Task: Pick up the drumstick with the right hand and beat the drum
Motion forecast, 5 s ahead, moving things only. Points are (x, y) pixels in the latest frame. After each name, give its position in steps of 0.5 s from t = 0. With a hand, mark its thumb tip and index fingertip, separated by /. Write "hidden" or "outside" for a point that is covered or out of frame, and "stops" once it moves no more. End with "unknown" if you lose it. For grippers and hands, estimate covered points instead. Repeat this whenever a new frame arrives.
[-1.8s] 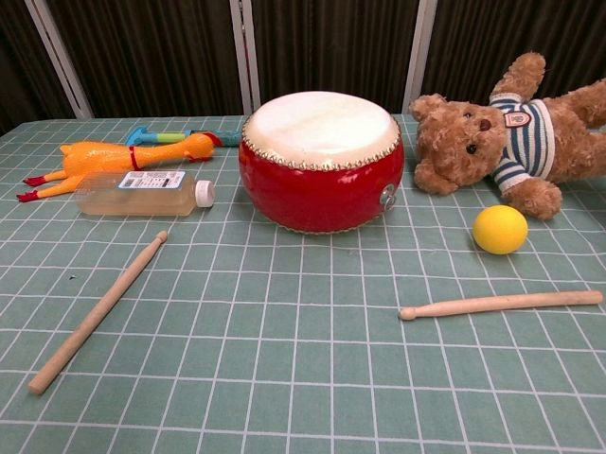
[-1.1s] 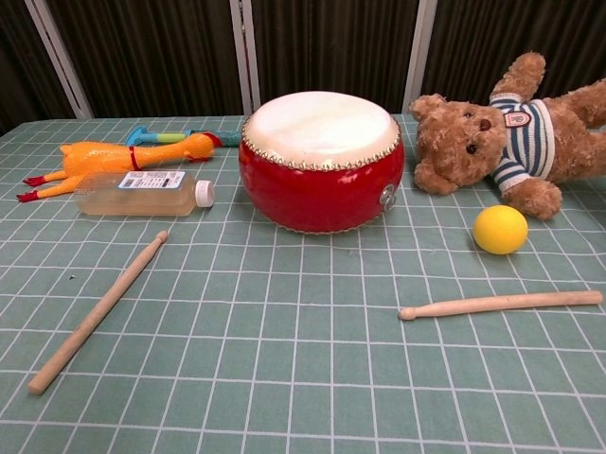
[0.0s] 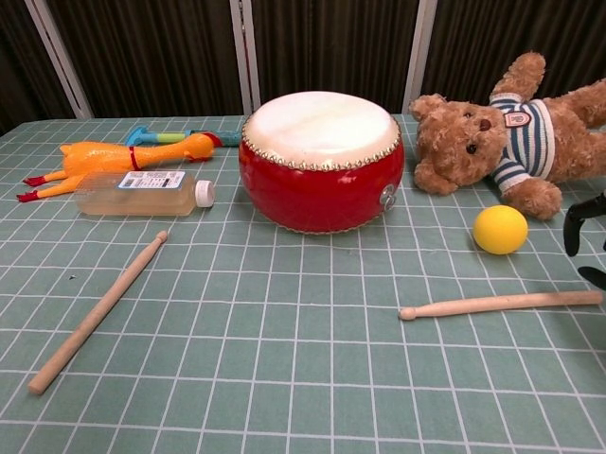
wooden drumstick: (501, 303) (501, 303) (501, 301) (496, 292) (490, 282) (490, 285) (490, 287) (488, 264) (493, 199) (482, 115) (449, 61)
right robot hand: (580, 270)/(572, 253) (569, 298)/(561, 282) (561, 304)/(558, 292) (553, 300)/(543, 277) (549, 296)/(526, 258) (548, 303)/(531, 271) (547, 303)/(539, 282) (550, 275)/(546, 259) (562, 210)/(558, 193) (544, 133)/(544, 113) (495, 87)/(500, 65)

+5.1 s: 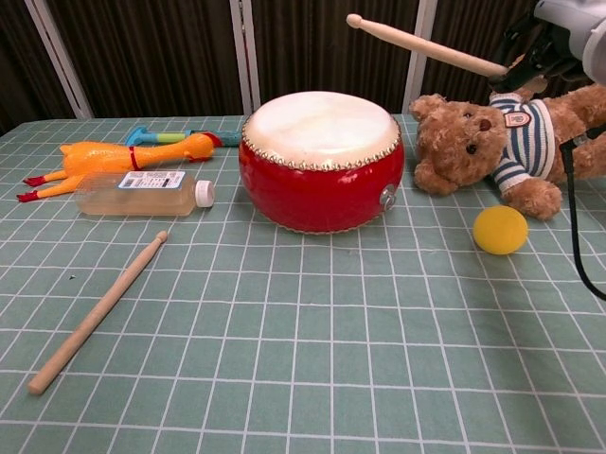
wooden drumstick: (448, 55) (447, 32) (419, 140) (439, 26) (464, 20) (434, 139) (434, 85) (523, 121) (549, 235) (532, 273) (532, 318)
right robot hand: (491, 84)/(498, 61) (487, 71)/(494, 48) (466, 148)/(460, 131) (483, 58)/(489, 35) (496, 63)/(507, 37) (472, 130)/(468, 114) (489, 100)/(485, 75) (577, 105)/(579, 82) outside (590, 294)/(578, 276) outside

